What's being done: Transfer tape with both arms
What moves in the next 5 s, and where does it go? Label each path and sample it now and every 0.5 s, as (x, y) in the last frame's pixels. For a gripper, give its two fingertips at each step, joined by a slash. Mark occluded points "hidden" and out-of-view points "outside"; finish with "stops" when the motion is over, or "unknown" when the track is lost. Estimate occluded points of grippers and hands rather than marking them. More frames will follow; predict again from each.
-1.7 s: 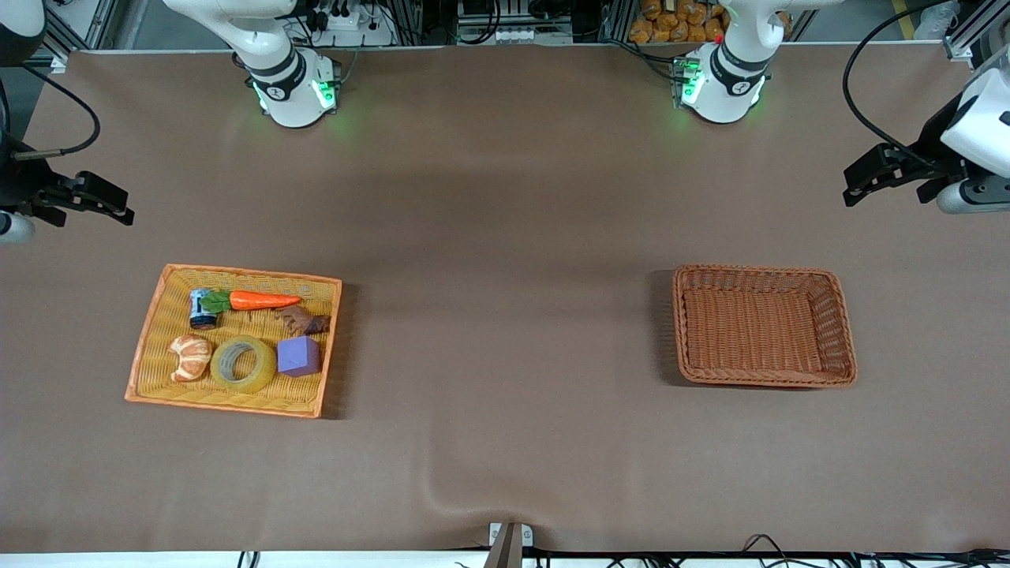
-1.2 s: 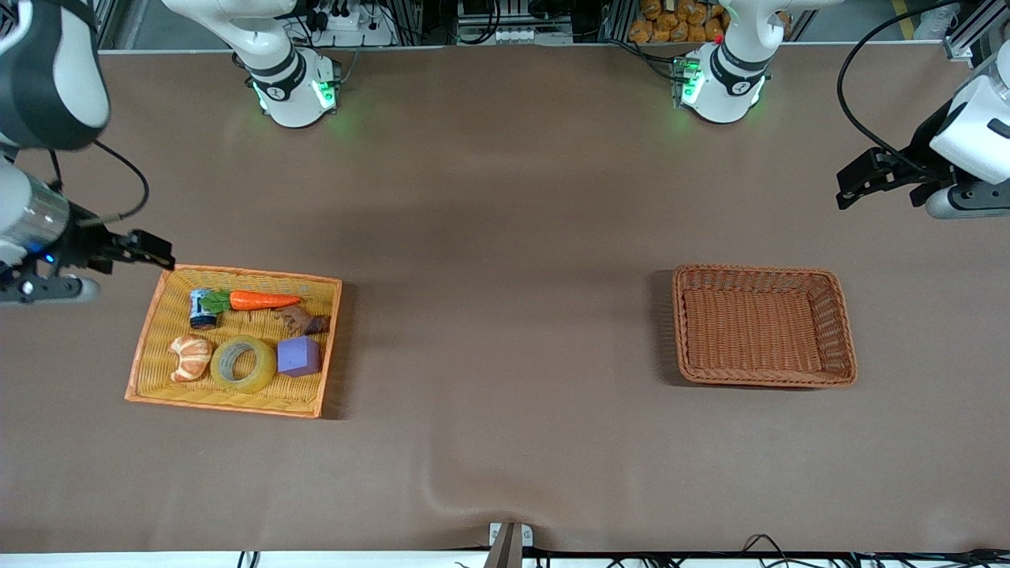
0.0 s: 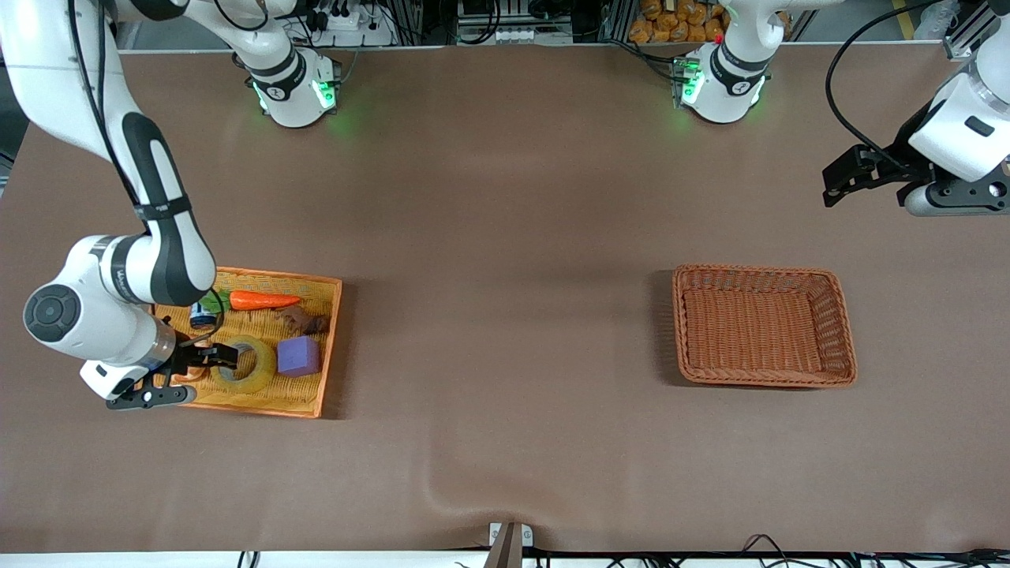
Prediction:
yellow tape roll: (243, 364) (243, 364) (240, 363) (231, 359) (223, 355) (347, 335) (453, 316) (490, 314) stops
robot's left gripper: (828, 202)/(895, 200) (827, 201)/(895, 200) (827, 201)/(894, 199) (826, 201)/(893, 199) (825, 200)/(892, 199) (820, 200)/(888, 199) (820, 200)/(887, 199) (824, 201)/(891, 199) (830, 202)/(897, 199) (808, 203)/(874, 201) (647, 243)/(704, 238)
robot's right gripper: (184, 370)/(230, 364) (192, 368)/(234, 363) (215, 367)/(225, 365) (205, 374)/(216, 372) (188, 370)/(200, 365) (319, 355)/(329, 348) (431, 329)/(440, 324) (460, 319)/(484, 314) (357, 344)/(402, 344) (215, 363)/(261, 350) (203, 340)/(250, 329)

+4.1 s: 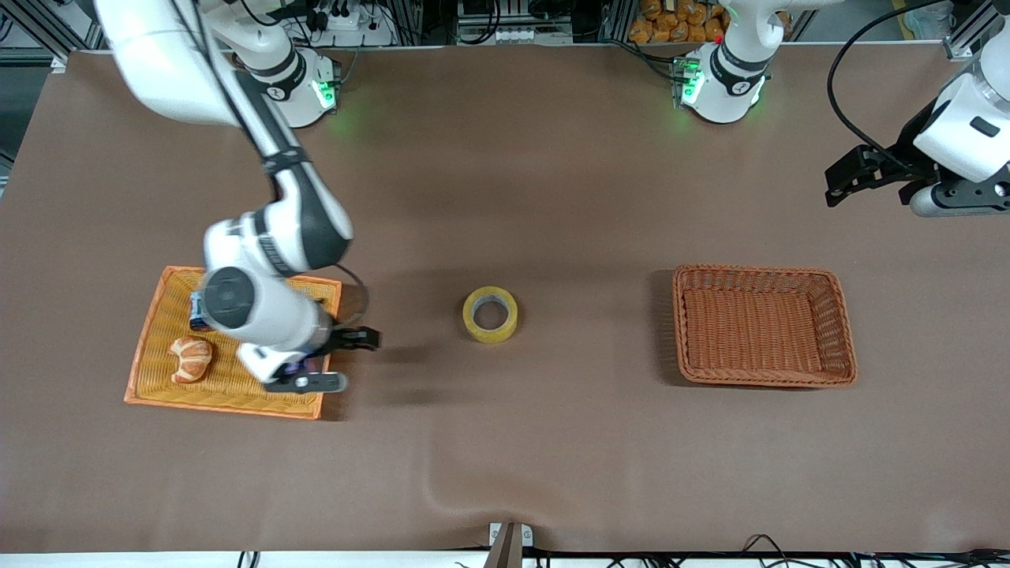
yellow tape roll: (491, 314) (491, 314) (491, 314) (491, 314) (491, 314) (491, 314) (520, 316) (582, 319) (645, 323) (732, 306) (768, 309)
robot's left gripper: (831, 201)/(897, 199) (778, 209)/(842, 207) (612, 250)/(667, 242) (529, 281)/(574, 274) (503, 291)/(546, 288) (496, 305)/(536, 303) (502, 314)/(517, 314) (532, 329)/(542, 328) (663, 325)/(675, 323) (758, 304)/(770, 305) (796, 314)/(807, 315)
robot's right gripper: (327, 347)/(373, 345) (191, 361)/(237, 348) (206, 331)/(253, 320) (175, 289)/(226, 280) (115, 242)/(173, 234) (94, 226)/(156, 217) (85, 220)/(149, 210) (80, 210)/(144, 207) (78, 206)/(141, 204) (62, 195)/(126, 200) (57, 194)/(120, 201)

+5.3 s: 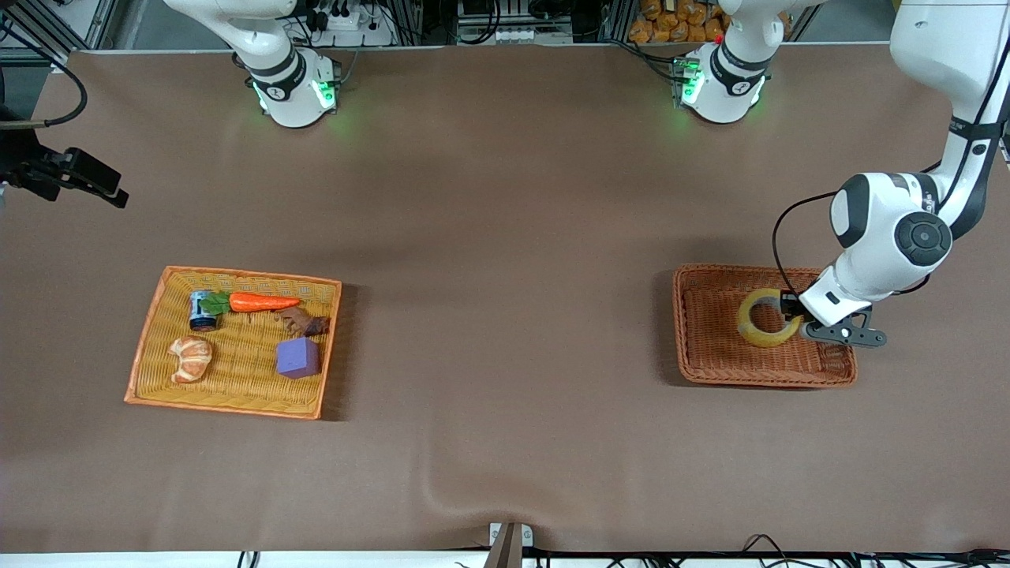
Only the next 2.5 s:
robot's left gripper: (789, 317)/(805, 319) (788, 300)/(845, 306) (803, 252)/(869, 245) (811, 229)/(876, 222) (811, 225)/(876, 217) (813, 215)/(878, 208)

